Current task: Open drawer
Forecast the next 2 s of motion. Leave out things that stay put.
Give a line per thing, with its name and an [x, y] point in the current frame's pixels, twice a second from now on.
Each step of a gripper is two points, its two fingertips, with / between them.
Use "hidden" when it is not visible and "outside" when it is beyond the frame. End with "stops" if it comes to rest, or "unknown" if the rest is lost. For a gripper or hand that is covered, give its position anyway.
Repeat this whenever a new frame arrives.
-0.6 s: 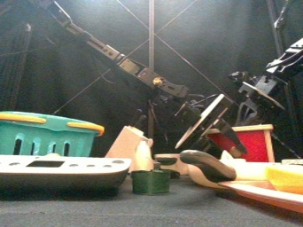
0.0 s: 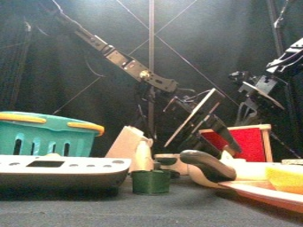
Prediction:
red wooden drawer: [233, 150] [228, 149] [223, 149] stops
orange tray: [269, 195] [271, 196] [274, 197] stops
yellow sponge: [285, 178] [289, 178] [293, 178] stops
robot's left gripper: [214, 155]/[230, 139] [203, 154]/[220, 137] [194, 156]/[212, 138] [193, 155]/[211, 137] [192, 149]/[215, 123]

